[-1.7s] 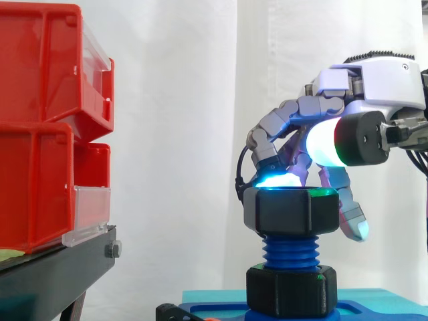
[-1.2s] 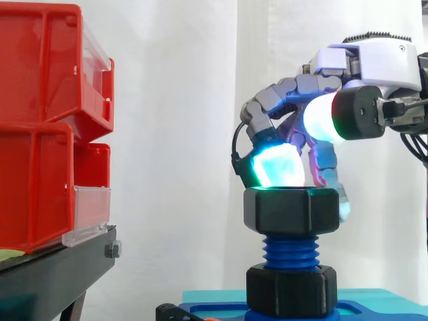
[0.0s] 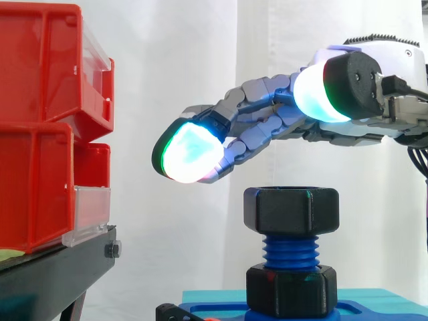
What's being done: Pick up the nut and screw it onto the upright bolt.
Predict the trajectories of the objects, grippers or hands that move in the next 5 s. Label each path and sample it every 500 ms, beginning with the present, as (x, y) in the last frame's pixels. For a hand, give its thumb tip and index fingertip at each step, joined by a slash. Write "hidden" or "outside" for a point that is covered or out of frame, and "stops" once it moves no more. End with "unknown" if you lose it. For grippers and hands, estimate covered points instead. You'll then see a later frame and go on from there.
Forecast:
five-fingered robot hand: (296, 93)/(179, 178) (302, 113)/(205, 204) (308, 131)/(231, 227) (312, 140)/(260, 230) (319, 135)/(283, 220) (311, 98)/(233, 188) (319, 103)/(227, 204) (322, 110)/(240, 211) (320, 122)/(269, 212) (319, 129)/(271, 216) (316, 104)/(222, 185)

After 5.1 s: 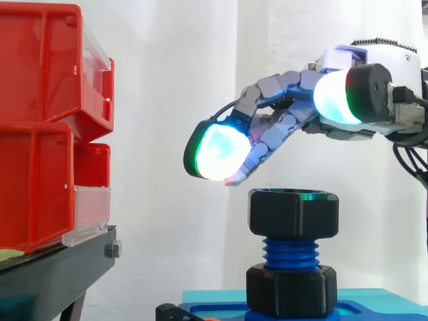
five-fingered robot hand: (315, 98)/(211, 177) (319, 118)/(209, 207) (318, 126)/(234, 215) (315, 132)/(253, 220) (310, 126)/(265, 212) (303, 104)/(271, 188) (299, 88)/(261, 173) (300, 81)/(227, 171) (302, 74)/(194, 169) (304, 77)/(181, 175) (307, 92)/(199, 191)

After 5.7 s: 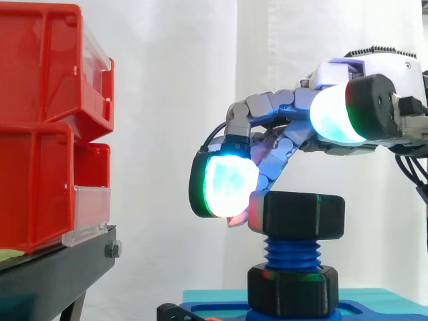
five-fingered robot hand: (312, 114)/(224, 214) (312, 121)/(240, 216) (317, 131)/(257, 220) (320, 133)/(279, 219) (320, 128)/(296, 206) (316, 114)/(253, 197) (312, 102)/(215, 185) (311, 94)/(193, 171) (317, 107)/(198, 184) (318, 112)/(203, 190) (322, 116)/(214, 198)

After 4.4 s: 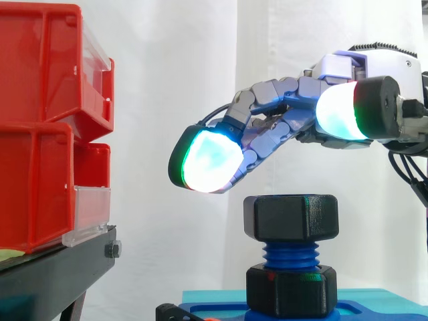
large black hex nut: (291, 218) (291, 218) (292, 218) (293, 220) (292, 228) stops
five-fingered robot hand: (318, 111)/(201, 189) (322, 115)/(212, 196) (327, 130)/(223, 211) (333, 148)/(249, 225) (337, 162)/(298, 237) (338, 161)/(312, 229) (338, 113)/(268, 190) (336, 58)/(230, 153) (331, 58)/(214, 167) (337, 103)/(217, 204) (325, 121)/(207, 218)

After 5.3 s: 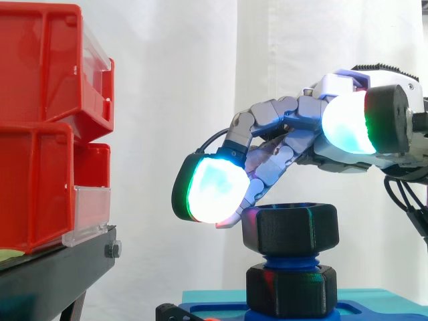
five-fingered robot hand: (324, 122)/(209, 220) (324, 143)/(240, 233) (323, 147)/(273, 231) (315, 112)/(244, 190) (301, 77)/(181, 148) (295, 90)/(157, 164) (318, 129)/(177, 208) (337, 151)/(198, 239) (344, 163)/(213, 247) (344, 171)/(230, 250) (343, 170)/(254, 252)

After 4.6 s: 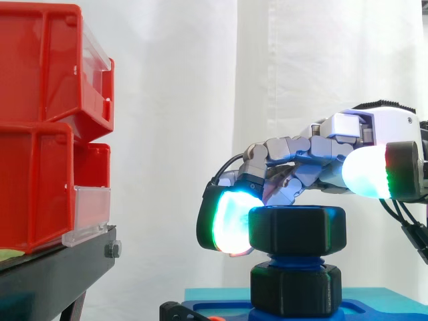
large black hex nut: (298, 231) (292, 232) (287, 234) (287, 234) (287, 234) (288, 234) (292, 235) (294, 233) (293, 237) stops
five-fingered robot hand: (344, 172)/(234, 250) (343, 169)/(259, 253) (331, 128)/(278, 213) (322, 138)/(225, 216) (315, 148)/(181, 225) (317, 158)/(202, 238) (316, 167)/(231, 245) (316, 173)/(245, 249) (314, 156)/(259, 243) (309, 133)/(213, 210) (304, 109)/(167, 176)

